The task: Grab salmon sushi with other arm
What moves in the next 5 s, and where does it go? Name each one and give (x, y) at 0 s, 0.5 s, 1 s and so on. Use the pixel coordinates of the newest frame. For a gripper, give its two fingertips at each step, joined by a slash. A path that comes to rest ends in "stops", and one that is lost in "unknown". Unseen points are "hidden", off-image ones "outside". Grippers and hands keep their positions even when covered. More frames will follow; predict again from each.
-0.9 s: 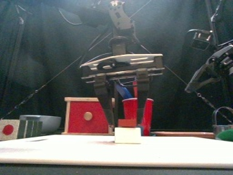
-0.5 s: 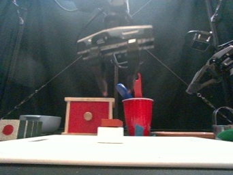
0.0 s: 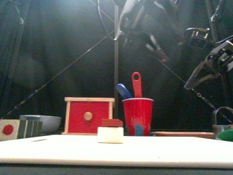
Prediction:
left gripper: (165, 61)/(181, 43) (154, 34)/(158, 17) (87, 35)/(81, 25) (77, 45)/(72, 35) (72, 50)/(67, 42) (72, 51)/(67, 43) (71, 53)/(66, 45) (70, 55)/(65, 47) (69, 61)/(65, 53) (69, 68)/(66, 60) (69, 70)/(67, 62)
right gripper: (185, 87)/(188, 89) (181, 80)/(185, 83) (167, 49)/(170, 52) (167, 47)/(170, 50) (165, 46)/(168, 50) (158, 41)/(163, 51) (149, 26)/(159, 53) (139, 11)/(156, 54) (128, 41)/(155, 73) (116, 80)/(154, 96) (92, 111)/(135, 120)

